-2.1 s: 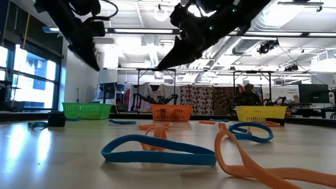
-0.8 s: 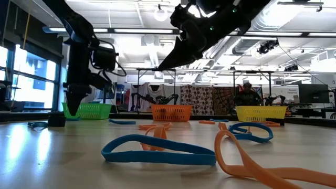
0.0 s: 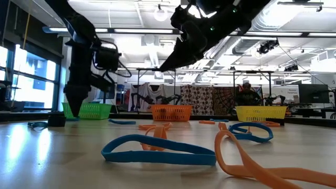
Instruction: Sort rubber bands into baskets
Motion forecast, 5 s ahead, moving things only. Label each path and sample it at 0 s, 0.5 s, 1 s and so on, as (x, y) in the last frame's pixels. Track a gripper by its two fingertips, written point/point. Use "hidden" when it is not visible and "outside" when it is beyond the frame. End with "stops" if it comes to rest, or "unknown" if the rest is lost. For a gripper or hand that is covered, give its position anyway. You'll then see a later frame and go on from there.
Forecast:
blue rubber band: (72, 119) (72, 119) (72, 119) (72, 119) (77, 117) (99, 106) (148, 63) (167, 43) (169, 39) (178, 45) (208, 44)
robot's left gripper: (76, 115)/(76, 116) (87, 105)/(87, 105) (77, 112)/(76, 113) (69, 120)/(69, 120) (73, 119)/(73, 119) (109, 101)/(109, 101) (152, 53)/(152, 53) (165, 35)/(165, 35) (167, 30)/(166, 30) (170, 45)/(168, 39) (173, 54)/(171, 49)
robot's right gripper: (161, 70)/(161, 70) (168, 54)/(168, 54) (167, 54)/(167, 54) (168, 56)/(168, 56) (180, 63)/(180, 63) (174, 63)/(174, 63) (173, 59)/(174, 62) (168, 48)/(170, 50) (166, 43)/(167, 43) (178, 45)/(178, 45) (208, 48)/(208, 48)

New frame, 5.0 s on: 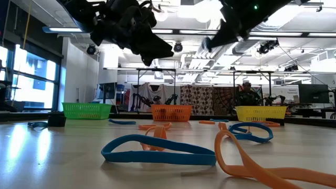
blue rubber band: (208, 44) (239, 75) (260, 93) (262, 107) hidden hidden hidden hidden hidden hidden hidden
robot's left gripper: (173, 54)/(171, 49) (169, 54)/(168, 50) (161, 59)/(161, 55) (162, 57)/(161, 54) (162, 56)/(161, 53) (162, 56)/(161, 53) (162, 56)/(161, 53) (162, 56)/(161, 53) (158, 61)/(158, 58) (154, 61)/(154, 59) (154, 61)/(154, 59)
robot's right gripper: (208, 48)/(208, 48) (238, 75)/(238, 75) (263, 88)/(263, 88) (263, 109)/(263, 109) (262, 104)/(268, 102) (255, 99)/(260, 98) (276, 121)/(281, 120) (278, 123)/(279, 123) (238, 96)/(238, 96) (268, 112)/(272, 111) (273, 125)/(277, 123)

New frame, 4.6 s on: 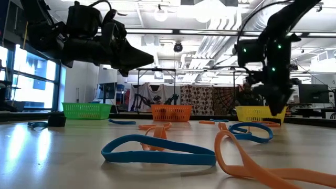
wide black rubber band: (272, 122) (270, 121) (235, 93) (197, 81) (180, 86) (174, 99) (171, 107) hidden hidden hidden hidden
robot's left gripper: (154, 61)/(154, 59) (154, 61)/(154, 59) (154, 61)/(154, 59) (154, 61)/(153, 59) (154, 61)/(153, 60) (154, 61)/(154, 59) (154, 61)/(153, 59) (154, 62)/(153, 61) (154, 62)/(153, 60) (152, 68)/(152, 66) (117, 95)/(117, 95)
robot's right gripper: (275, 116)/(279, 113) (273, 125)/(276, 123) (238, 97)/(239, 97) (196, 77)/(196, 77) (178, 95)/(178, 95) (177, 105)/(178, 105) (171, 102)/(175, 102) (159, 95)/(159, 95) (156, 95)/(156, 95) (176, 85)/(176, 85) (190, 80)/(190, 80)

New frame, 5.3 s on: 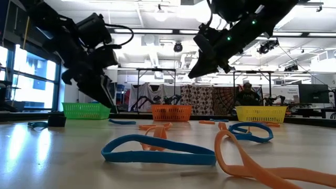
blue rubber band: (122, 122) (121, 122) (118, 120) (136, 97) (158, 56) (161, 41) (172, 46) (186, 49) (218, 66) (245, 85) (255, 104)
robot's left gripper: (113, 107)/(111, 107) (111, 119)/(108, 122) (108, 123)/(108, 123) (131, 96)/(131, 96) (158, 47)/(158, 47) (168, 30)/(168, 30) (172, 30)/(172, 30) (167, 38)/(166, 32) (157, 49)/(155, 44) (155, 54)/(154, 50) (155, 54)/(154, 50)
robot's right gripper: (189, 78)/(189, 78) (189, 76)/(189, 76) (185, 75)/(185, 75) (179, 61)/(179, 62) (174, 51)/(174, 51) (170, 37)/(169, 37) (170, 37)/(170, 37) (179, 49)/(179, 49) (212, 57)/(212, 57) (248, 83)/(248, 83) (258, 101)/(258, 101)

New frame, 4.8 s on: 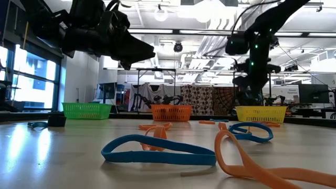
blue rubber band: (253, 100) (258, 109) hidden hidden hidden hidden hidden hidden hidden hidden hidden
blue rubber band: hidden hidden hidden hidden hidden hidden hidden hidden hidden (258, 95) (251, 96)
robot's right gripper: (254, 96)/(254, 96) (260, 104)/(260, 104) (258, 106)/(263, 104) (246, 88)/(247, 88) (281, 64)/(282, 65) outside outside outside outside (245, 84)/(245, 84) (244, 87)/(244, 87)

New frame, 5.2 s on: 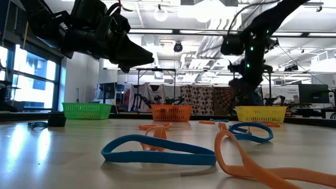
blue rubber band: (251, 132) (251, 132) (251, 132) (251, 132) (251, 132) (252, 133) (252, 133) (252, 133) (252, 134) (262, 131) (253, 111)
robot's left gripper: (154, 60)/(152, 56) (154, 60)/(152, 56) (154, 60)/(152, 56) (153, 61)/(152, 57) (153, 61)/(152, 57) (153, 61)/(152, 57) (153, 64)/(151, 60) (151, 68)/(149, 64) stops
robot's right gripper: (248, 96)/(248, 96) (251, 107)/(253, 106) (242, 91)/(243, 90) (245, 77)/(245, 77) (333, 96)/(333, 96) (259, 119)/(267, 126) (264, 127)/(266, 128) (270, 130)/(271, 130) (261, 123)/(258, 125) (262, 134)/(262, 134) (239, 91)/(239, 91)

